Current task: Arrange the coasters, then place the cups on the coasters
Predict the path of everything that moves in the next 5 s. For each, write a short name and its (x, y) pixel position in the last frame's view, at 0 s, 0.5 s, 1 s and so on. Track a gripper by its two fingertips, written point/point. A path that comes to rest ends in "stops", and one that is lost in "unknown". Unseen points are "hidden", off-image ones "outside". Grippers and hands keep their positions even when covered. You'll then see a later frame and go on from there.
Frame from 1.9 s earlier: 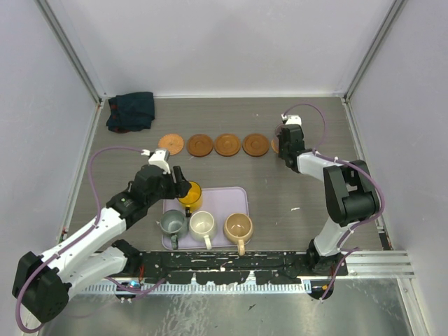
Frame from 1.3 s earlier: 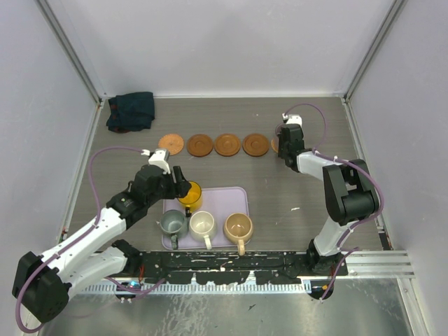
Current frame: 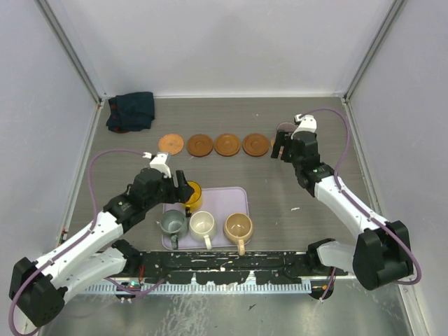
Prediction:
robot's left gripper: (176, 188)/(193, 189) (177, 198)/(196, 200) (180, 201)/(197, 202) (184, 205)/(199, 205) (183, 206)/(201, 207) (183, 202)/(201, 204) stops
robot's right gripper: (274, 146)/(295, 148) (263, 153)/(283, 152) (258, 158)/(277, 156) (254, 160)/(274, 158) (250, 171)/(269, 167) (241, 198)/(261, 189) (246, 227)/(265, 217) (239, 242)/(257, 230) (237, 251)/(256, 237) (242, 248)/(257, 238) (241, 243)/(251, 236)

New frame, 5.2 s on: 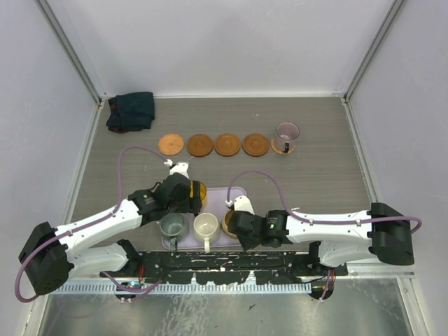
tan mug: (237, 223) (237, 219) (240, 200) (248, 157) (256, 141) (257, 138) stops
robot's left gripper: (182, 202)/(201, 204) (182, 203)/(200, 204) (182, 202)/(200, 203) (182, 200)/(200, 202) (180, 196)/(199, 198) (172, 190)/(193, 192) (167, 189)/(189, 192) stops
robot's right gripper: (242, 242)/(250, 237) (244, 238)/(248, 235) (245, 218)/(250, 215) (250, 178)/(255, 177) (256, 156)/(261, 155) (255, 149)/(259, 148) (256, 151)/(261, 150) (256, 152)/(260, 151) (255, 152)/(260, 152) (253, 152)/(263, 152) (252, 152)/(266, 151)

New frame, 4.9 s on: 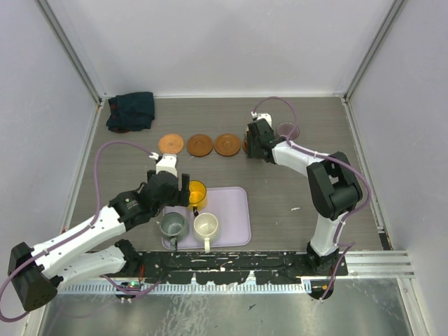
white mug: (206, 228) (206, 228) (206, 228) (206, 228) (206, 228) (207, 227) (208, 226) hidden hidden hidden (228, 190)
robot's right gripper: (252, 153)/(264, 152) (252, 152)/(269, 151) (231, 180)/(252, 172) (216, 222)/(236, 208) (207, 244)/(226, 228) (202, 248)/(223, 233) (213, 243)/(232, 231) (214, 243)/(224, 237) (217, 241)/(221, 238) (223, 235)/(228, 233) (233, 208)/(238, 206)

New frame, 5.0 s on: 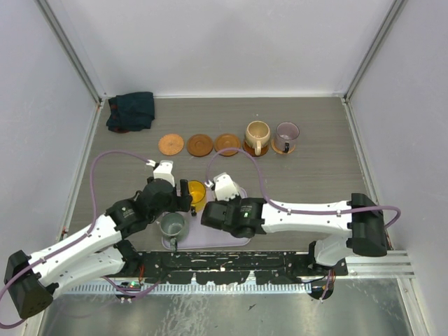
white mug: (227, 192) (229, 142) (223, 139) (229, 132) (229, 134) (229, 136) stops
robot's left gripper: (171, 195)/(191, 197) (172, 194)/(193, 196) (172, 194)/(193, 196) (172, 193)/(192, 196) (172, 194)/(193, 197) (172, 194)/(193, 197) (172, 194)/(193, 197) (172, 194)/(193, 196) (172, 193)/(194, 196) (176, 198)/(198, 202) (178, 205)/(200, 208)
robot's right gripper: (233, 210)/(238, 208) (233, 161)/(238, 160) (226, 150)/(230, 148) (231, 146)/(235, 145) (229, 147)/(233, 146) (227, 150)/(231, 149) (228, 152)/(232, 151) (222, 154)/(238, 151) (218, 155)/(238, 150) (225, 149)/(248, 146) (226, 147)/(250, 145)

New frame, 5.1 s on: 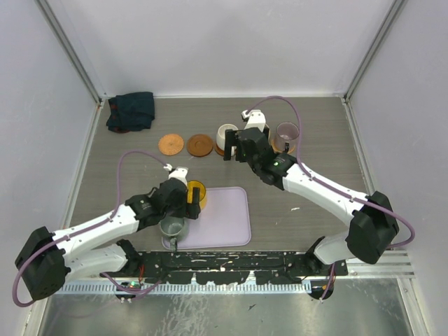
yellow mug: (195, 195) (195, 195) (195, 193) (190, 189) (188, 177) (187, 156) (192, 141) (197, 139) stops
robot's left gripper: (178, 206)/(199, 209) (182, 207)/(197, 209) (189, 206)/(192, 207) (183, 203)/(186, 203) (183, 190)/(186, 191) (181, 170)/(184, 170) (188, 155)/(191, 155) (195, 152)/(198, 152) stops
robot's right gripper: (226, 147)/(250, 145) (224, 149)/(248, 147) (222, 151)/(246, 149) (229, 167)/(252, 164) (234, 169)/(237, 169) (226, 171)/(226, 170) (219, 174)/(219, 174) (216, 181)/(216, 181) (219, 184)/(219, 184) stops

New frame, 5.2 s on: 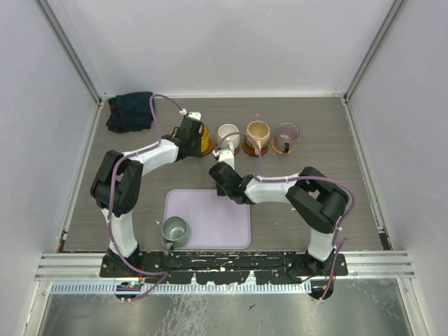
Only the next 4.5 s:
robot's left gripper: (195, 150)/(198, 150) (196, 149)/(199, 149) (192, 149)/(198, 149) (195, 149)/(200, 149) (196, 149)/(202, 150) (184, 143)/(207, 143) (162, 160)/(187, 159) (167, 197)/(193, 200) (157, 221)/(184, 225) (153, 242)/(180, 245)
robot's right gripper: (220, 186)/(220, 186) (220, 186)/(220, 186) (217, 186)/(218, 186) (217, 186)/(217, 186) (216, 186)/(216, 186) (216, 186)/(216, 186) (224, 180)/(224, 180) (236, 163)/(251, 162) (237, 170)/(258, 168) (236, 172)/(259, 170)

